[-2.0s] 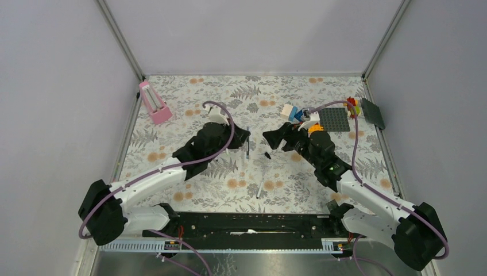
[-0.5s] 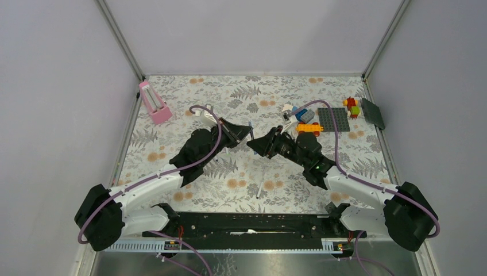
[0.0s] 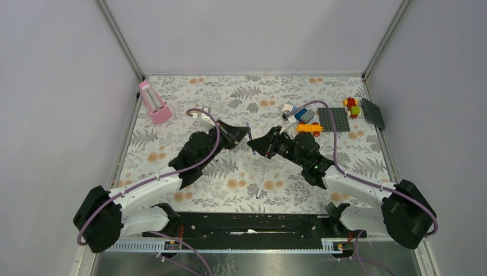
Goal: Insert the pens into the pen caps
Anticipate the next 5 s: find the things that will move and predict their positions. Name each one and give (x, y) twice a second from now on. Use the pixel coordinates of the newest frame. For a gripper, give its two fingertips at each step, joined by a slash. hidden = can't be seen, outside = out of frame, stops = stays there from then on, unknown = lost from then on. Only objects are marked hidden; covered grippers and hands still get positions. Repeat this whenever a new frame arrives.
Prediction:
blue pen: (250, 139) (257, 136) (263, 134) (269, 132) (277, 131) (285, 130) (288, 129) (289, 128) (290, 128) (266, 134) (236, 141)
robot's left gripper: (248, 128)/(249, 128) (248, 128)/(248, 128) (246, 130)/(248, 129) (236, 145)/(245, 144) (248, 158)/(258, 161) (255, 160)/(265, 164) (259, 167)/(268, 172) (262, 169)/(267, 171) (260, 166)/(261, 167) (225, 127)/(226, 127) (223, 117)/(224, 117)
robot's right gripper: (248, 142)/(249, 142) (246, 143)/(248, 142) (248, 143)/(249, 143) (269, 134)/(270, 134) (280, 133)/(282, 133) (284, 132)/(286, 132) (286, 131)/(287, 131) (287, 130)/(288, 130) (288, 130)/(289, 130) (273, 132)/(274, 132) (234, 146)/(235, 145)

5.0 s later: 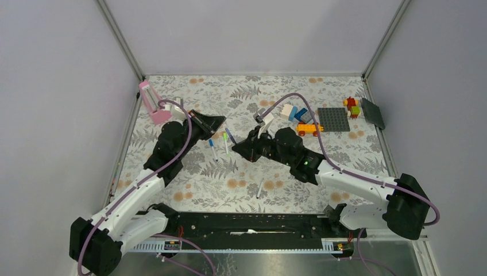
blue pen: (234, 142) (230, 145) (231, 142) (231, 140) (230, 138) (229, 136) (227, 135) (224, 134) (220, 133) stops
robot's left gripper: (223, 117)/(224, 117) (221, 116)/(222, 115) (221, 116)/(221, 115) (221, 116)/(222, 116) (222, 117)/(222, 117) (221, 117)/(222, 117) (220, 116)/(220, 116) (217, 115)/(218, 114) (213, 113)/(213, 113) (210, 115)/(211, 114) (208, 113)/(209, 113)
robot's right gripper: (233, 147)/(234, 146) (229, 150)/(231, 149) (231, 147)/(233, 146) (230, 145)/(232, 144) (229, 142)/(230, 141) (228, 141)/(229, 140) (225, 139)/(227, 139) (223, 138)/(225, 137) (219, 135)/(221, 135) (216, 137)/(217, 137) (214, 136)/(215, 135)

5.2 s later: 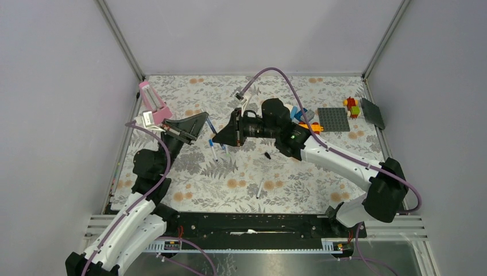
blue pen: (217, 135) hidden hidden hidden hidden (222, 128) (227, 123) (229, 133) (228, 138) (228, 142) (229, 138)
clear pen cap: (207, 117) hidden hidden hidden hidden (214, 111) (219, 105) (220, 115) (219, 122) (218, 127) (220, 120)
robot's left gripper: (208, 114)/(208, 114) (214, 112)/(214, 111) (221, 114)/(221, 113) (220, 118)/(220, 117) (213, 116)/(214, 116) (210, 118)/(213, 117) (198, 109)/(210, 111) (217, 102)/(225, 105) (223, 109)/(224, 110) (222, 120)/(223, 121) (218, 120)/(225, 132)
robot's right gripper: (213, 138)/(213, 137) (220, 133)/(222, 132) (230, 131)/(231, 131) (227, 137)/(229, 136) (219, 137)/(220, 137) (217, 132)/(218, 131) (226, 130)/(227, 129) (225, 140)/(226, 139) (226, 141)/(227, 139) (224, 151)/(224, 149) (228, 149)/(228, 147)

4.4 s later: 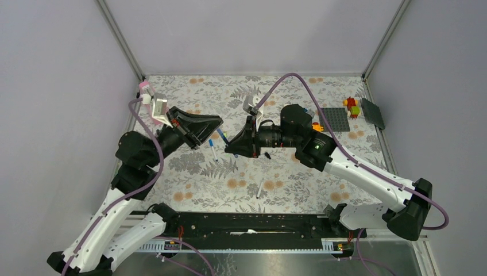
blue pen: (228, 143) (228, 139) (229, 134) (230, 132) (232, 134) (236, 136) (238, 142) stops
clear pen cap: (218, 128) (220, 121) (222, 114) (224, 110) (227, 113) (234, 121) hidden hidden hidden hidden (240, 135)
robot's left gripper: (222, 118)/(223, 119) (220, 121)/(226, 133) (216, 117)/(221, 128) (229, 123)/(231, 127) (234, 124)/(234, 124) (237, 129)/(238, 129) (237, 137)/(238, 137) (238, 141)/(239, 141) (237, 141)/(241, 141) (236, 142)/(247, 143) (222, 131)/(242, 131)
robot's right gripper: (225, 148)/(225, 147) (227, 150)/(227, 149) (227, 143)/(228, 142) (226, 139)/(226, 137) (225, 142)/(231, 130) (261, 148)/(282, 142) (267, 149)/(289, 145) (270, 147)/(290, 144) (270, 146)/(291, 143) (270, 150)/(289, 148) (261, 167)/(279, 169)

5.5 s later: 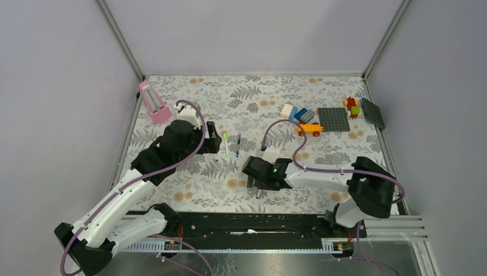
white pen with black tip: (260, 188) (255, 187) (255, 184) (251, 164) (246, 154) (245, 153) (246, 152) (246, 152) (245, 152) (244, 152) hidden
robot's left gripper: (199, 137)/(220, 138) (197, 142)/(218, 143) (198, 142)/(219, 144) (211, 139)/(228, 143) (236, 141)/(243, 145) (246, 144)/(247, 144) (246, 140)/(246, 140) (246, 138)/(246, 139) (246, 140)/(246, 140) (245, 141)/(246, 141) (240, 140)/(247, 141)
robot's right gripper: (252, 182)/(269, 184) (254, 187)/(260, 188) (254, 185)/(254, 185) (250, 158)/(250, 158) (245, 151)/(245, 151) (244, 153)/(244, 153) (239, 158)/(251, 149) (241, 155)/(248, 150) (240, 154)/(244, 151) (240, 152)/(242, 151) (254, 149)/(256, 148)

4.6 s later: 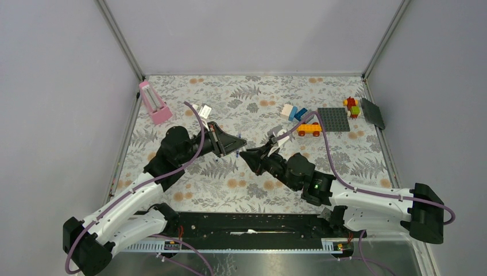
black pen cap: hidden hidden (267, 156) (267, 156) (267, 156) (266, 157) (258, 163) (251, 169) (247, 171) stops
robot's left gripper: (245, 141)/(246, 141) (240, 141)/(247, 142) (254, 152)/(265, 151) (258, 156)/(269, 154) (263, 155)/(271, 154) (267, 154)/(269, 154) (249, 167)/(251, 167) (244, 168)/(253, 168) (246, 169)/(250, 170) stops
robot's right gripper: (240, 152)/(242, 151) (259, 148)/(262, 147) (284, 144)/(286, 144) (291, 145)/(293, 145) stops

